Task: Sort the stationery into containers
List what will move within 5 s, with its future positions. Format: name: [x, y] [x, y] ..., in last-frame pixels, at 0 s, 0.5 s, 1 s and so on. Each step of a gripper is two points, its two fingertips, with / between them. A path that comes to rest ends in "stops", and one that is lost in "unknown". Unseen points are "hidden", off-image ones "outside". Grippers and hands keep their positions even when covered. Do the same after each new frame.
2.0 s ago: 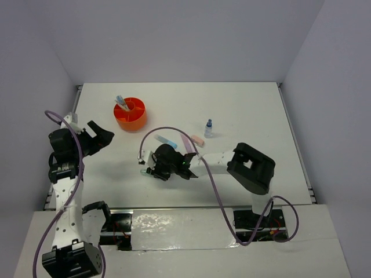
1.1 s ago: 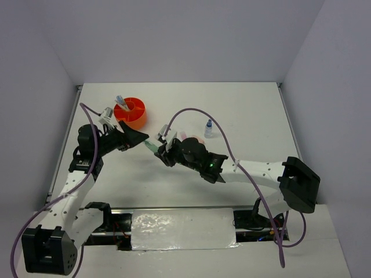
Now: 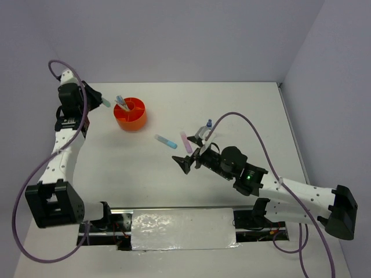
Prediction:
green highlighter: [102, 100] [107, 91] [115, 98] [115, 102] [115, 105] stops
robot's left gripper: [97, 94]/[100, 93] [103, 84]/[105, 84] [110, 90]/[112, 90] [104, 92]/[119, 91] [97, 89]/[112, 86] [97, 99]/[107, 91] [105, 102]/[111, 95] [107, 102]/[111, 96] [109, 101]/[111, 98] [111, 102]/[115, 97] [108, 102]/[113, 96]
robot's right gripper: [172, 155]/[187, 138] [177, 170]/[188, 150] [175, 173]/[184, 153] [175, 172]/[184, 152] [173, 171]/[183, 152] [172, 172]/[182, 153] [170, 173]/[180, 153] stops

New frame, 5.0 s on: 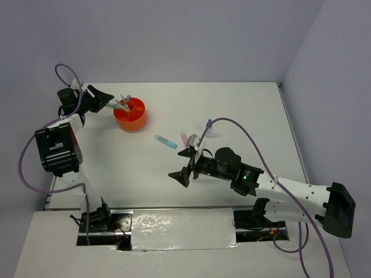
green highlighter: [115, 106] [116, 106] [117, 105] [118, 105] [121, 105] [122, 105] [125, 102] stops
robot's left gripper: [107, 102]/[112, 96] [101, 106]/[108, 98] [107, 107]/[115, 101] [109, 105]/[114, 101] [113, 101]/[119, 95] [113, 99]/[119, 91] [98, 93]/[106, 83] [62, 91]/[80, 79] [90, 136]/[109, 130] [101, 139]/[120, 136] [102, 139]/[121, 136]
robot's right gripper: [168, 173]/[177, 154] [167, 172]/[176, 152] [169, 173]/[178, 152] [169, 173]/[178, 152] [169, 173]/[178, 152] [169, 172]/[178, 152] [170, 168]/[181, 149] [174, 149]/[191, 138] [165, 147]/[176, 137] [167, 146]/[175, 137] [171, 147]/[174, 144]

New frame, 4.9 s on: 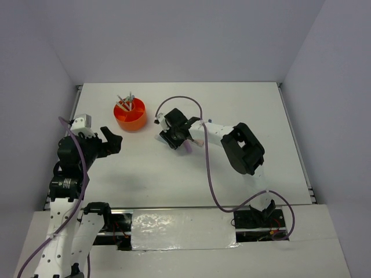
blue highlighter: [166, 141] [168, 155] [158, 156] [153, 155] [152, 151] [150, 151] [149, 153] [149, 145] [145, 98] [151, 100] [155, 111]
robot's left gripper: [102, 139]/[121, 136] [117, 141]/[134, 140] [139, 146]/[148, 145] [146, 149]/[147, 149] [143, 143]/[144, 144] [139, 145]/[138, 147] [138, 147]/[137, 149] [136, 141]/[136, 147] [98, 133]/[117, 125] [94, 143]/[115, 137] [95, 143]/[116, 137]
robot's right gripper: [171, 148]/[175, 143] [173, 160]/[175, 156] [159, 164]/[162, 158] [159, 162]/[161, 156] [168, 161]/[178, 146] [165, 165]/[165, 152] [156, 156]/[158, 148] [154, 151]/[154, 148] [154, 101]/[157, 100] [154, 103]/[157, 102] [154, 112]/[157, 111]

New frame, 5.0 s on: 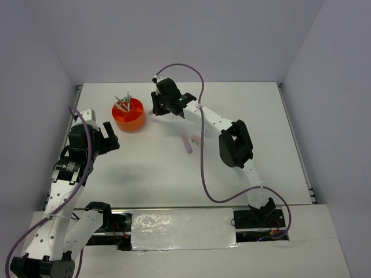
blue highlighter: [155, 111] [145, 103] [139, 101] [137, 105] [138, 109] stops
purple highlighter: [186, 142] [186, 142] [186, 142] [186, 142] [186, 142] [186, 142] [186, 142] hidden [165, 158] [155, 150] [153, 154]
robot's left gripper: [95, 143]/[116, 137] [97, 142]/[118, 137] [98, 142]/[119, 137] [99, 141]/[119, 137] [99, 141]/[120, 137] [101, 140]/[121, 137] [102, 141]/[122, 137] [102, 141]/[123, 138] [118, 142]/[136, 142] [140, 150]/[154, 153] [141, 149]/[154, 153]
robot's right gripper: [154, 112]/[157, 111] [145, 104]/[149, 103] [139, 101]/[143, 100] [140, 108]/[147, 105] [140, 110]/[152, 104] [176, 138]/[183, 134] [182, 147]/[189, 142] [184, 149]/[191, 146] [176, 161]/[180, 158] [160, 157]/[163, 152] [157, 160]/[160, 154]

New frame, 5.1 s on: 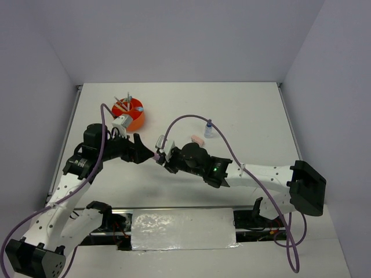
purple highlighter: [153, 155] [154, 156] [158, 154] [159, 154] [159, 154] [157, 149] [147, 112] [150, 98] [146, 99] [141, 99] [139, 100]
robot's left gripper: [142, 149]/[154, 153] [150, 152]/[152, 153] [152, 148]/[154, 150] [153, 150]/[153, 152] [151, 149]/[151, 152] [150, 143]/[152, 152] [100, 130]/[121, 123] [85, 142]/[107, 135] [90, 142]/[112, 136] [93, 142]/[114, 136] [93, 141]/[115, 136]
robot's right gripper: [156, 161]/[159, 155] [156, 164]/[159, 157] [166, 163]/[173, 148] [169, 161]/[170, 147] [166, 160]/[166, 152] [162, 156]/[163, 153] [153, 116]/[156, 115] [149, 99]/[153, 98] [146, 102]/[150, 100] [142, 102]/[145, 101] [141, 104]/[144, 102]

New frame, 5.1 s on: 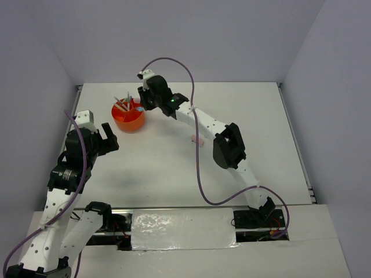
purple highlighter: [139, 101] [136, 105] [136, 107] stops
pink mini stapler: [198, 141] [198, 141] [198, 141] [198, 141] [198, 141] hidden [196, 143] [189, 151] [174, 160] [172, 165] [171, 165]
robot's left gripper: [94, 141]/[115, 136] [95, 141]/[116, 136] [95, 140]/[117, 136] [99, 140]/[120, 137] [120, 140]/[138, 142] [126, 141]/[143, 144] [126, 141]/[143, 145] [135, 142]/[149, 146] [158, 147]/[165, 154] [165, 157]/[165, 169] [167, 161]/[167, 166]
robot's right gripper: [141, 104]/[144, 102] [136, 106]/[143, 102] [134, 107]/[144, 102] [155, 116]/[172, 107] [189, 147]/[197, 141] [191, 140]/[199, 133] [193, 144]/[198, 138] [189, 153]/[191, 150] [172, 164]/[173, 158] [172, 169]/[172, 164] [170, 166]/[169, 161]

